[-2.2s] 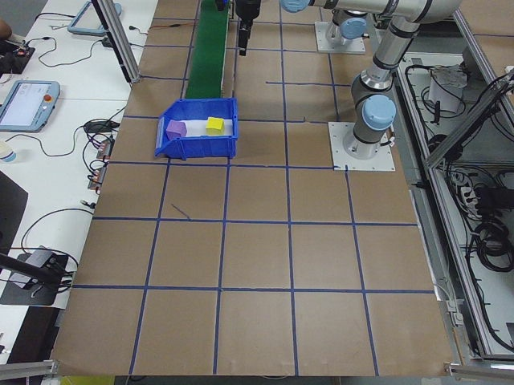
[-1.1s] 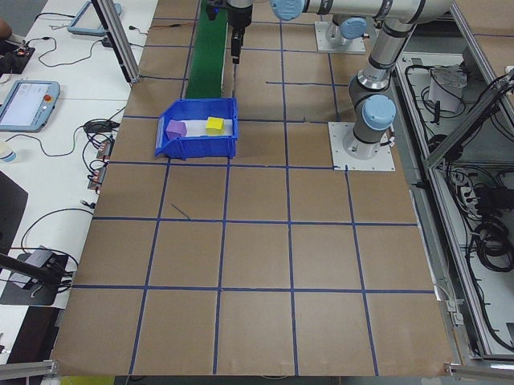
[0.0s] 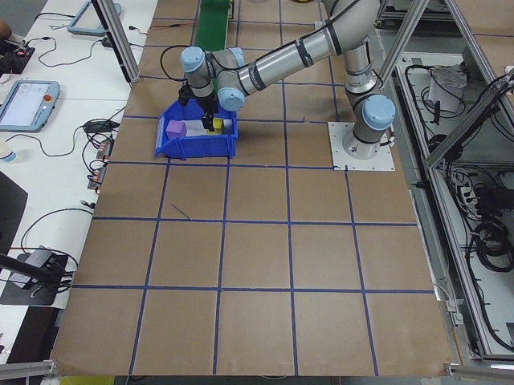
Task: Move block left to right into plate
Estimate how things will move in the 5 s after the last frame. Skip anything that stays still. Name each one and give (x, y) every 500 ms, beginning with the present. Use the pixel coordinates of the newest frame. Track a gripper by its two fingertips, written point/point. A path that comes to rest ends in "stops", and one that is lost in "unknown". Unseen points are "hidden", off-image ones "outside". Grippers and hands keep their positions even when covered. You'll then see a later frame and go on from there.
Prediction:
yellow block: (215, 126) (211, 118) (207, 109) (205, 101) (207, 91) (210, 82) (210, 76) (210, 71) (210, 66) (211, 61) (212, 56)
purple block: (176, 130) (176, 129) (177, 128) (177, 128) (177, 128) (177, 128) (177, 128) (177, 128) (177, 128) (177, 128) (184, 116)
robot's left gripper: (212, 129)/(216, 113) (213, 132)/(215, 124) (210, 125)/(211, 119) (199, 97)/(201, 91) (202, 77)/(205, 68) (206, 78)/(212, 65) (197, 83)/(203, 69) (183, 111)/(188, 95) (173, 128)/(179, 113) (175, 132)/(178, 125) (180, 123)/(183, 116)

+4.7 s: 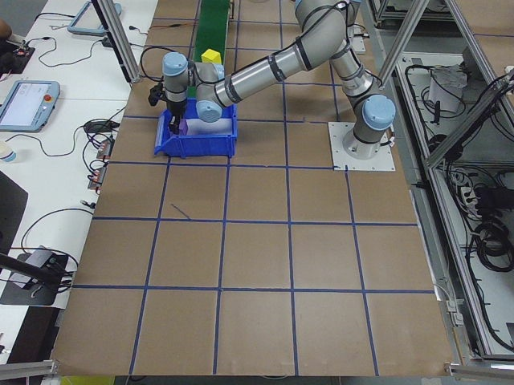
yellow block: (211, 59) (212, 54) hidden hidden hidden hidden (214, 33) (214, 29) (215, 25) (216, 21) (216, 17)
purple block: (177, 128) (189, 108) (195, 98) (201, 89) (206, 81) (206, 76) (206, 70) (207, 65) (208, 61) (208, 56) (209, 51)
robot's left gripper: (176, 131)/(179, 125) (186, 112)/(189, 105) (200, 80)/(203, 74) (202, 80)/(207, 71) (200, 80)/(207, 67) (212, 57)/(219, 43) (243, 46)/(248, 30) (252, 46)/(256, 31) stops

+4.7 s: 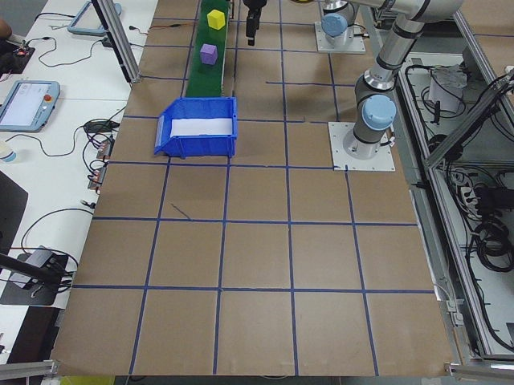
yellow block: (216, 19) (216, 16) (217, 12) (218, 8) (218, 5) hidden hidden hidden hidden hidden hidden
purple block: (209, 54) (209, 50) (210, 45) (210, 41) (211, 36) (212, 32) (212, 28) (213, 24) (213, 20) (214, 16) (214, 13)
robot's right gripper: outside outside outside outside (210, 1)/outside (212, 4)/(214, 3) outside outside outside outside outside

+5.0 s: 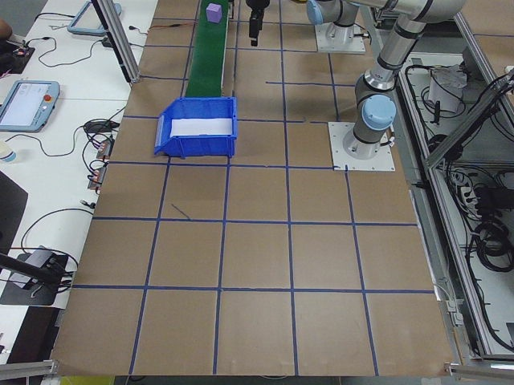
robot's right gripper: outside outside outside outside (212, 5)/(213, 3) outside outside outside outside outside outside

